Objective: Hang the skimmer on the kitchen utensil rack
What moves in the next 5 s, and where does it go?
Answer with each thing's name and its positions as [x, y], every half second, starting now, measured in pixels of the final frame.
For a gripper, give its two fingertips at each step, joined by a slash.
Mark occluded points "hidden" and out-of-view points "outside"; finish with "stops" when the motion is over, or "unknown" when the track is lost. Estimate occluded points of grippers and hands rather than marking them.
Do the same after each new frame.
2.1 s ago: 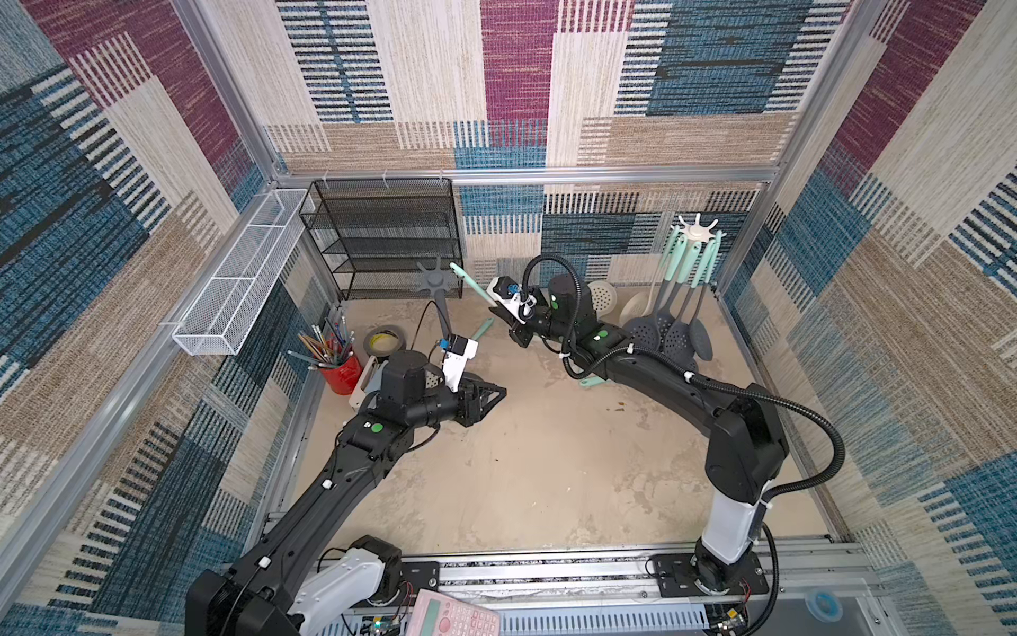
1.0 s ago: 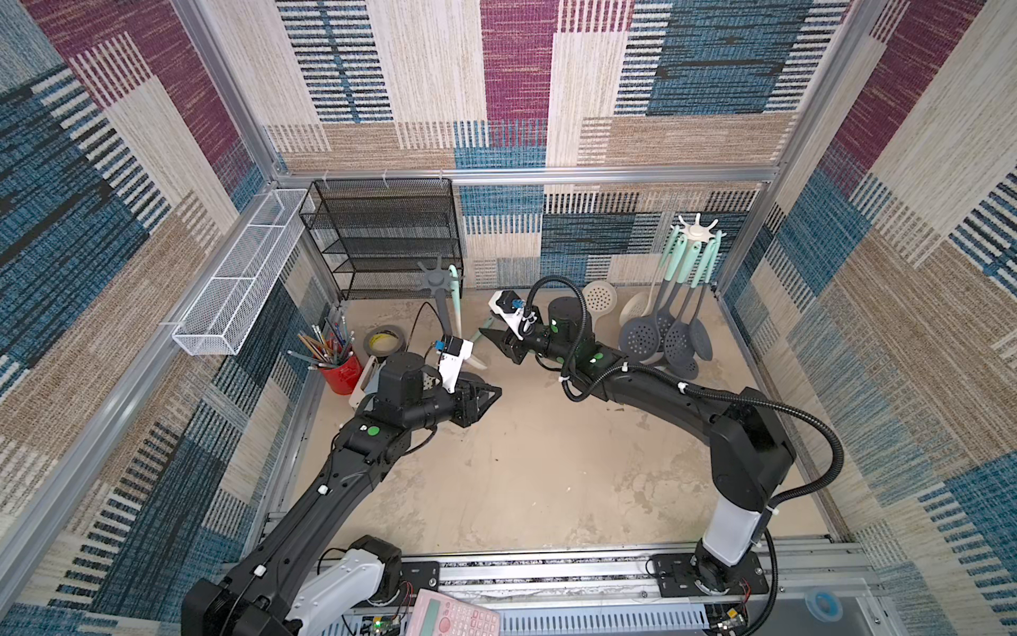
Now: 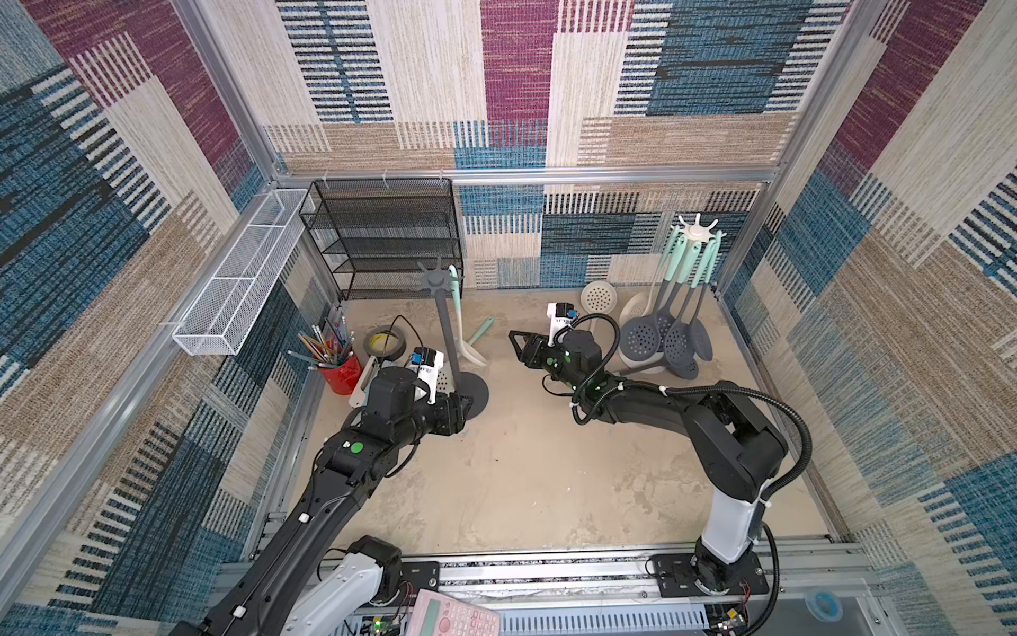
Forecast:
cream skimmer with mint handle: [458, 359] [458, 359] [458, 359] [458, 359] [458, 359] [458, 359] [458, 358] [463, 352] [475, 333] [503, 303] [535, 303]
robot's right gripper: [510, 334]/[524, 336] [496, 332]/[505, 341] [481, 332]/[488, 342] [472, 333]/[477, 344] [467, 336]/[471, 347] [465, 331]/[466, 337] [466, 330]/[467, 332] [476, 329]/[477, 331] [492, 314]/[492, 315] [516, 278]/[517, 279] [537, 269]/[539, 269]

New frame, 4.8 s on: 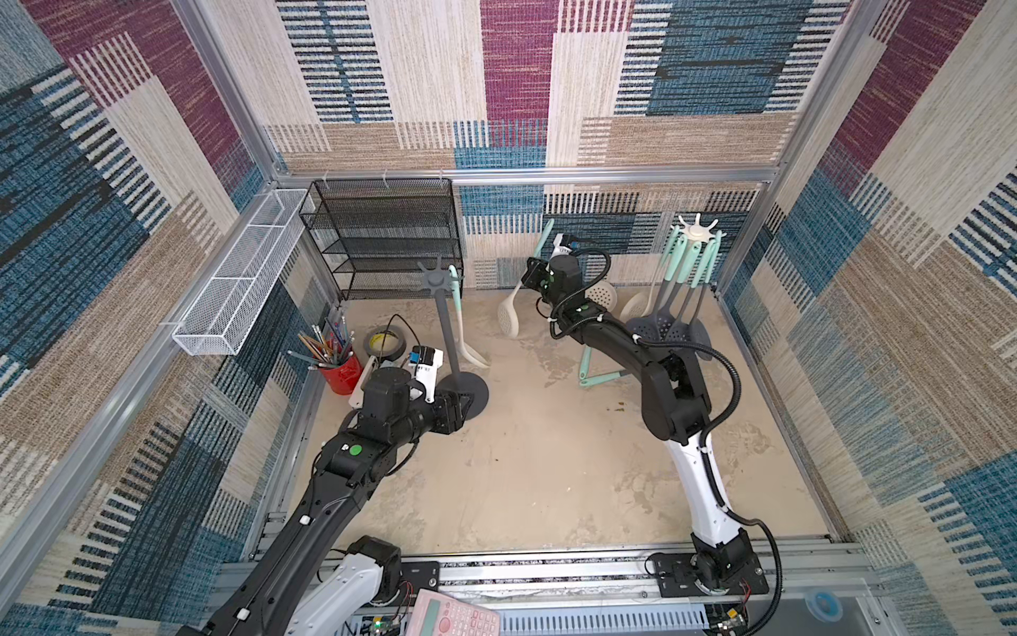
cream skimmer with mint handle: [521, 291] [544, 323] [542, 370] [540, 384] [532, 390] [529, 393] [525, 395] [526, 398] stops
robot's left gripper: [451, 393]/[473, 396] [458, 393]/[478, 398] [473, 386]/[489, 392] [496, 369]/[513, 376] [512, 357]/[530, 366] [521, 357]/[537, 366] [526, 356]/[534, 361] [527, 359]/[534, 363] [526, 365]/[532, 370] [530, 364]/[535, 370] [534, 363]/[538, 370]
robot's right gripper: [529, 259]/[531, 260] [544, 291]/[546, 291] [534, 357]/[536, 356] [531, 369]/[533, 368] [523, 373]/[526, 371] [519, 378]/[521, 376] [515, 382]/[517, 381] [512, 388]/[520, 381] [514, 394]/[524, 378] [516, 414]/[518, 396] [514, 409]/[514, 405]

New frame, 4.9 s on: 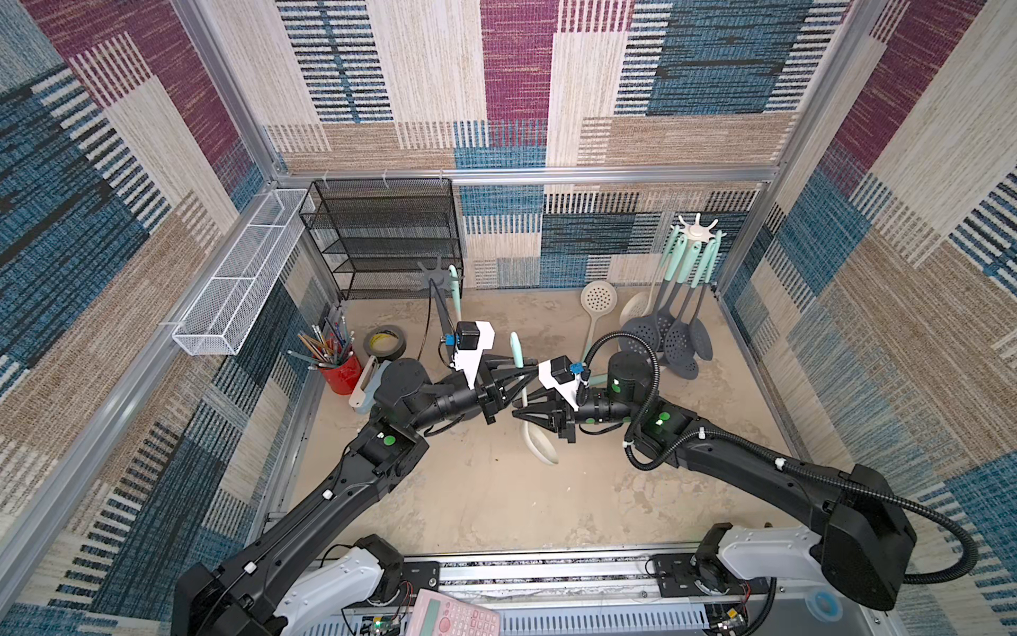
cream skimmer with mint handle: [531, 409] [521, 389] [512, 361] [513, 335] [512, 321] [499, 329] stops
robot's left gripper: [535, 363]/[539, 370] [513, 362]/[524, 376] [478, 376]/[499, 388] [433, 386]/[466, 394] [415, 399]/[450, 404] stops
robot's right gripper: [513, 413]/[513, 405] [511, 400]/[512, 396] [510, 373]/[511, 370] [507, 343]/[510, 341] [505, 326]/[508, 325] [496, 332]/[498, 331] stops

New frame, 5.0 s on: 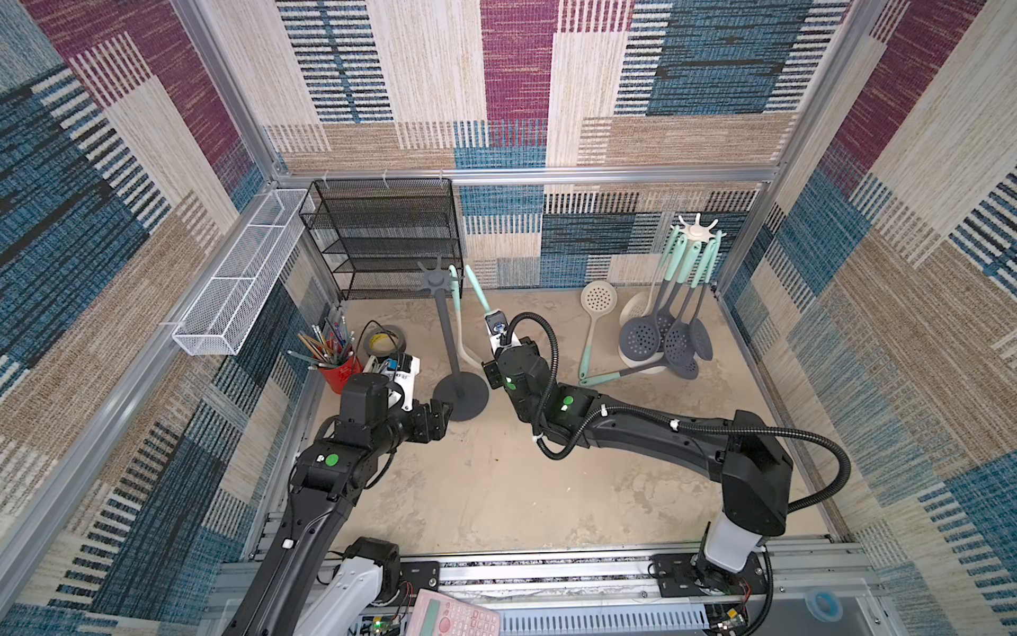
cream skimmer with mint handle: [499, 332] [497, 334] [496, 334] [496, 334] [497, 334] [496, 334] [486, 337] [472, 342] stops
robot's left gripper: [418, 403]/[452, 405] [420, 404]/[453, 406] [420, 404]/[453, 406] [421, 404]/[453, 406] [421, 404]/[454, 406] [423, 404]/[455, 407] [423, 405]/[455, 407] [424, 402]/[456, 404] [424, 402]/[456, 404] [434, 401]/[464, 408] [442, 399]/[470, 407]
robot's right gripper: [497, 335]/[500, 334] [494, 338]/[497, 336] [495, 338]/[498, 336] [500, 333]/[503, 332] [499, 334]/[501, 332] [493, 335]/[496, 334] [480, 341]/[490, 336] [480, 349]/[506, 336] [551, 346]/[575, 345] [562, 343]/[582, 346] [571, 341]/[589, 345]

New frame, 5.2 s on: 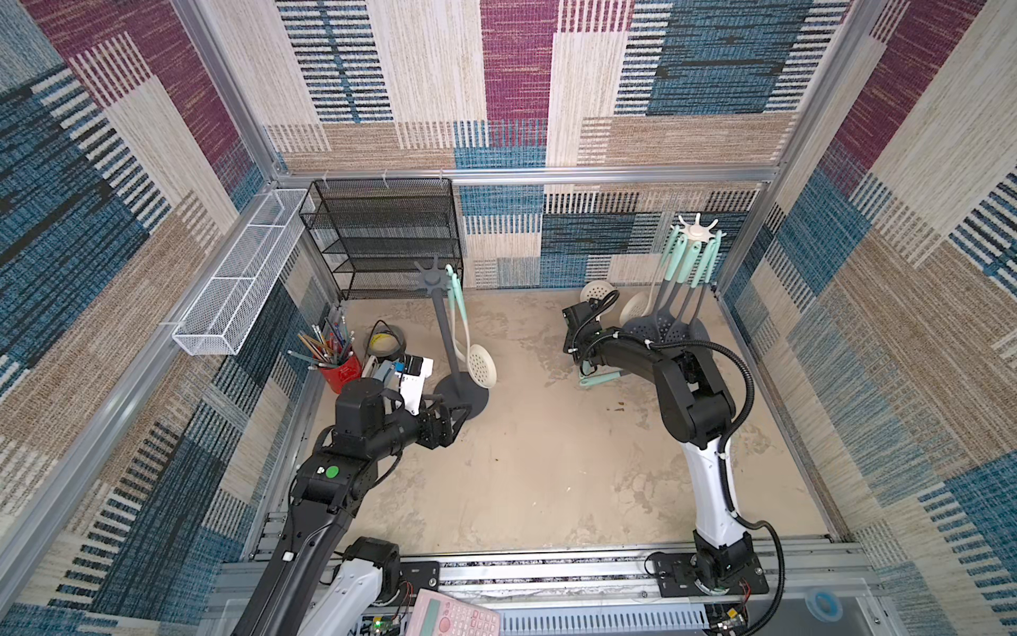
cream skimmer with mint handle: [593, 323] [583, 325] [563, 333] [550, 342] [543, 345] [538, 339] [543, 337] [543, 334] [539, 337] [535, 340] [533, 344]
robot's left gripper: [443, 399]/[471, 407] [443, 399]/[471, 408] [444, 400]/[472, 408] [445, 402]/[471, 407] [466, 420]/[485, 418] [494, 420]/[508, 416] [514, 405]/[523, 398] [522, 393]/[529, 385] stops
robot's right gripper: [575, 341]/[591, 345] [579, 349]/[584, 350] [561, 363]/[563, 364] [550, 373]/[552, 374] [542, 373]/[544, 375] [536, 368]/[537, 369] [540, 367]/[541, 369] [540, 366]/[541, 368] [537, 370]/[538, 372] stops

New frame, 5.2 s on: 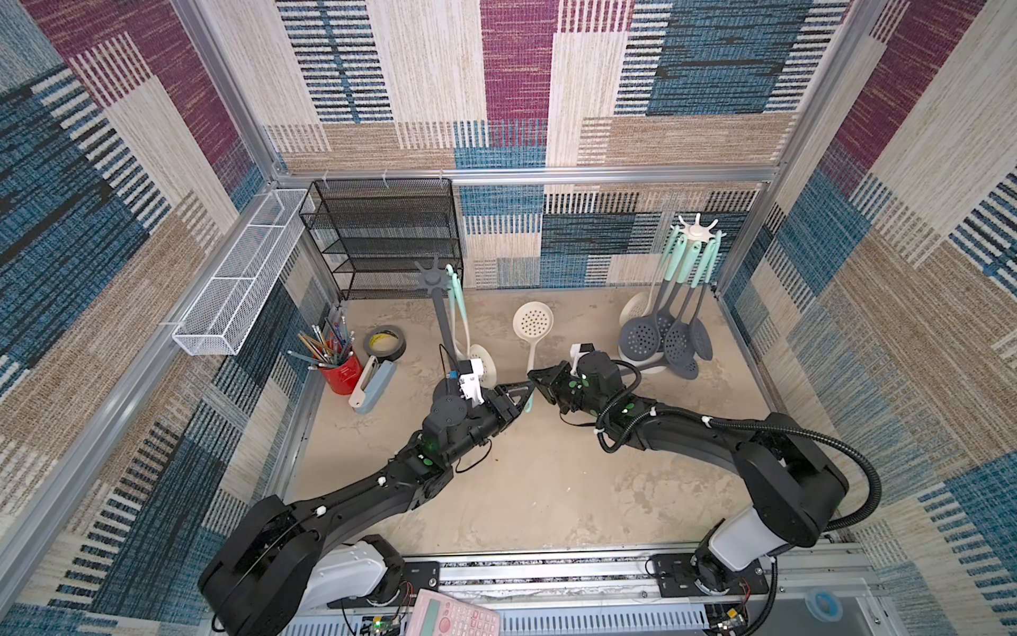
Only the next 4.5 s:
cream skimmer with mint handle: [532, 345] [532, 345] [531, 345] [533, 342] [537, 336] [540, 331] [545, 329] [539, 345] [533, 361] [533, 384]
robot's left gripper: [526, 392]/[533, 384] [527, 391]/[534, 383] [530, 387]/[535, 380] [528, 388]/[533, 382] [526, 396]/[533, 390] [538, 391]/[542, 387] [537, 390]/[538, 387] [524, 401]/[527, 399] [502, 418]/[506, 417] [490, 438]/[494, 438]
robot's right gripper: [529, 374]/[530, 376] [528, 376]/[529, 378] [528, 376]/[528, 378] [531, 373]/[532, 375] [535, 367]/[536, 369] [537, 365]/[538, 367] [539, 361]/[541, 365] [544, 356]/[557, 358] [536, 369]/[549, 353] [537, 398]/[542, 377]

